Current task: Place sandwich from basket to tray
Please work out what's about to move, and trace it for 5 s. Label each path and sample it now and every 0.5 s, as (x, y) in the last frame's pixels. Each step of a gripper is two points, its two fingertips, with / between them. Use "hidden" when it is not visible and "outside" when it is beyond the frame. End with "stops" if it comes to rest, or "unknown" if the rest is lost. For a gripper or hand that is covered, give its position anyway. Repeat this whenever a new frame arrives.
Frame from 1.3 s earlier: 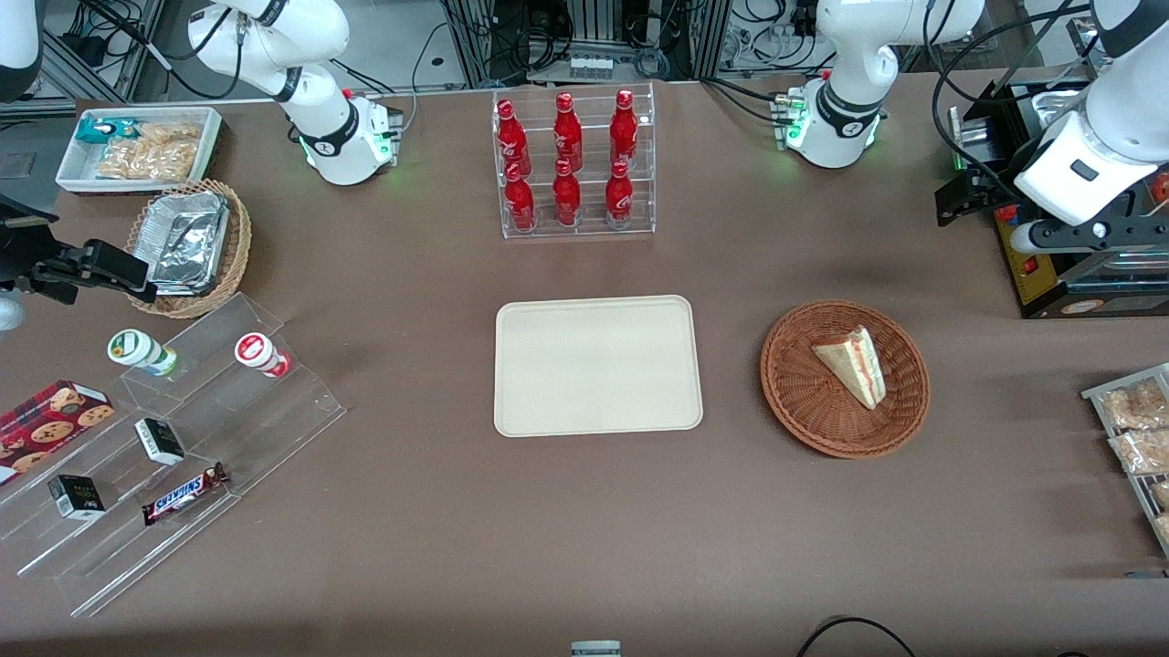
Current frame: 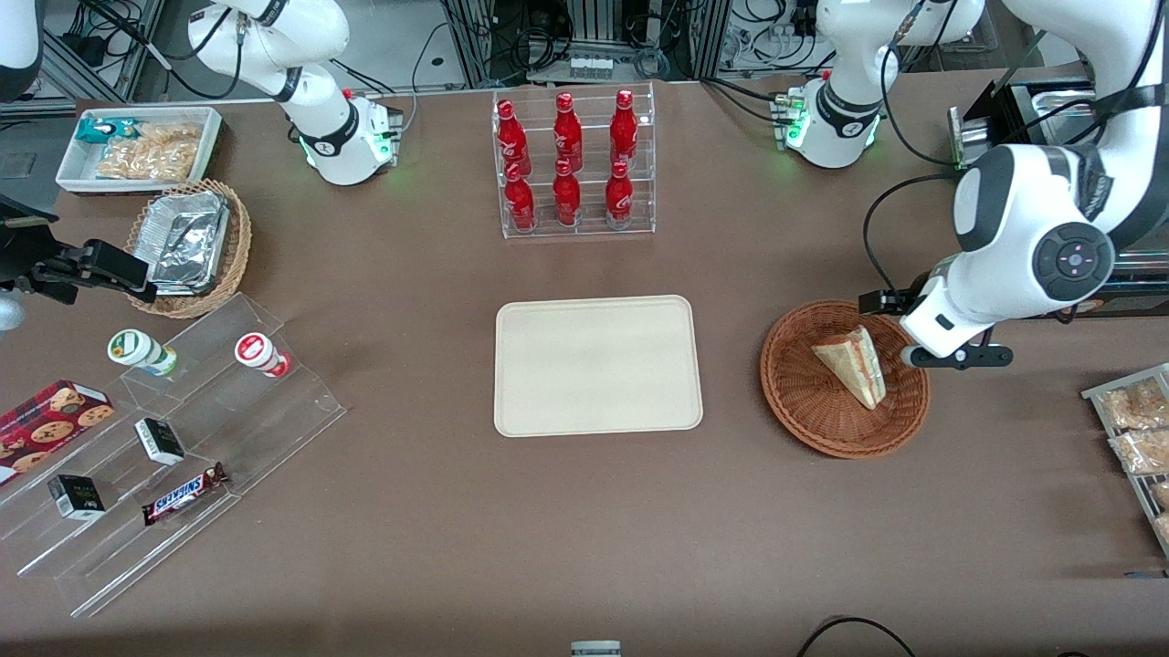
wrapped triangular sandwich: (853, 365) (853, 365) (853, 365) (855, 369) (855, 369) (824, 368) (782, 368) (679, 373) (622, 364) (608, 359) (602, 366)
gripper: (869, 309)/(926, 308) (850, 337)/(901, 327) (839, 358)/(879, 333) (834, 356)/(870, 329) (842, 353)/(857, 342) (855, 344)/(861, 340) (777, 340)/(785, 337) (670, 344)/(677, 343) (617, 337)/(625, 337) (602, 333)/(609, 332) (597, 343)/(610, 342)

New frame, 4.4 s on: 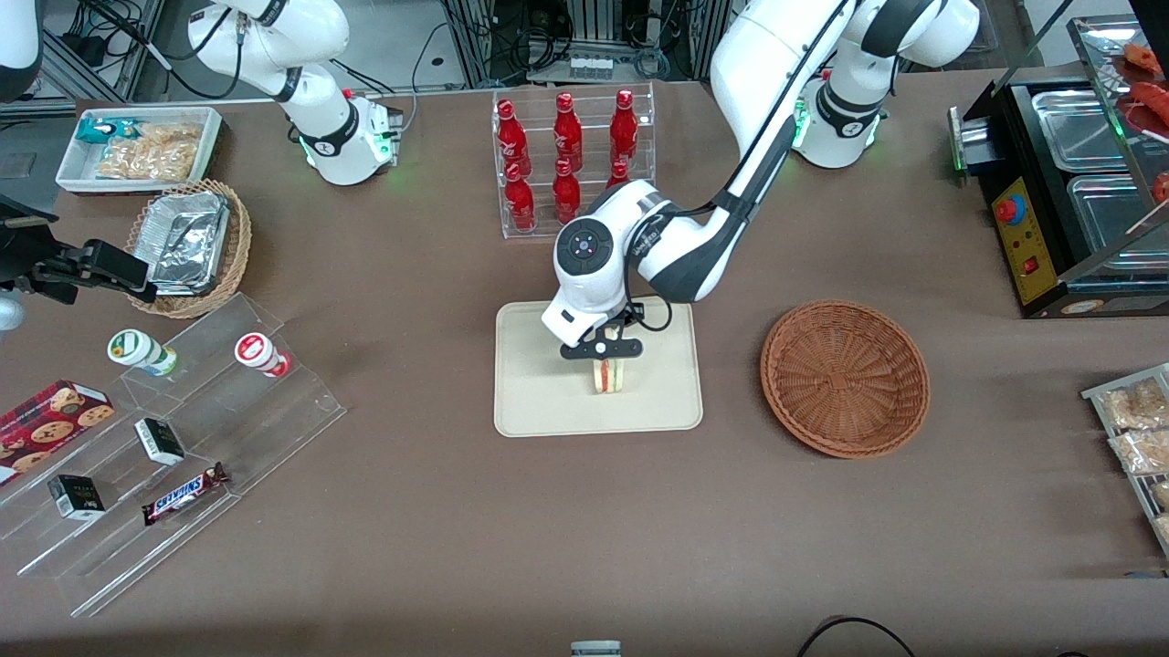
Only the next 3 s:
gripper: (604, 330)/(611, 329) (599, 343)/(608, 342) (577, 344)/(620, 340) (635, 348)/(690, 336) (729, 345)/(788, 334) (834, 301)/(897, 295) (931, 234)/(1001, 232)

